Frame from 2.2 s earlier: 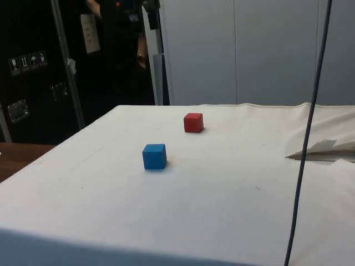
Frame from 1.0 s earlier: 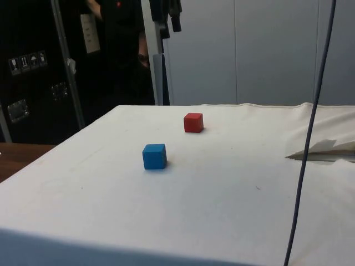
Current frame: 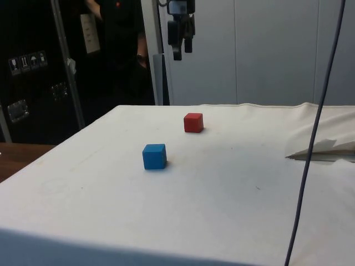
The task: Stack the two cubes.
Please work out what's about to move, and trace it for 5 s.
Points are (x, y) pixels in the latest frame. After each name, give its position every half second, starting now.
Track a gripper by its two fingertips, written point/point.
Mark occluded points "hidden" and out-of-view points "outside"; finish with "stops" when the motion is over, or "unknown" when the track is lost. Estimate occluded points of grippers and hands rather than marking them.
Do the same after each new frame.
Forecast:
black robot gripper: (177, 60)/(189, 52) (181, 73)/(192, 64) (184, 84)/(194, 76) (187, 96)/(197, 88) (189, 107)/(198, 98) (191, 114)/(200, 104) (190, 119)/(200, 110) (189, 123)/(199, 114) (189, 126)/(199, 116) (190, 128)/(199, 119) (191, 129)/(197, 121)

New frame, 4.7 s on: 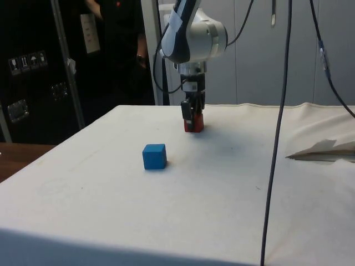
red cube: (194, 122) (194, 122) (187, 115) (182, 109) (176, 103) (172, 100) (165, 97) (160, 99) (157, 107) (154, 115) (151, 123)
black robot gripper: (191, 129)/(197, 121) (191, 129)/(197, 121) (184, 122)/(191, 114) (179, 116)/(185, 109) (173, 110)/(180, 103) (168, 107)/(175, 100) (162, 105)/(169, 97) (157, 107)/(164, 99) (153, 115)/(161, 106) (149, 122)/(157, 113) (147, 131)/(155, 122)

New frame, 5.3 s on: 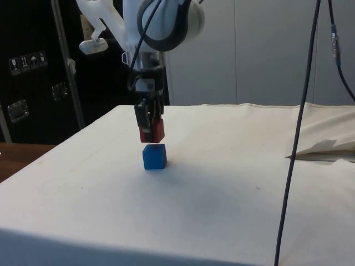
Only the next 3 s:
red cube: (152, 131) (150, 137) (153, 138) stops
black robot gripper: (148, 139)/(155, 129) (146, 145)/(154, 135) (149, 147)/(156, 136) (147, 148)/(158, 132) (146, 137)/(157, 120) (144, 123)/(156, 107) (143, 114)/(155, 99)

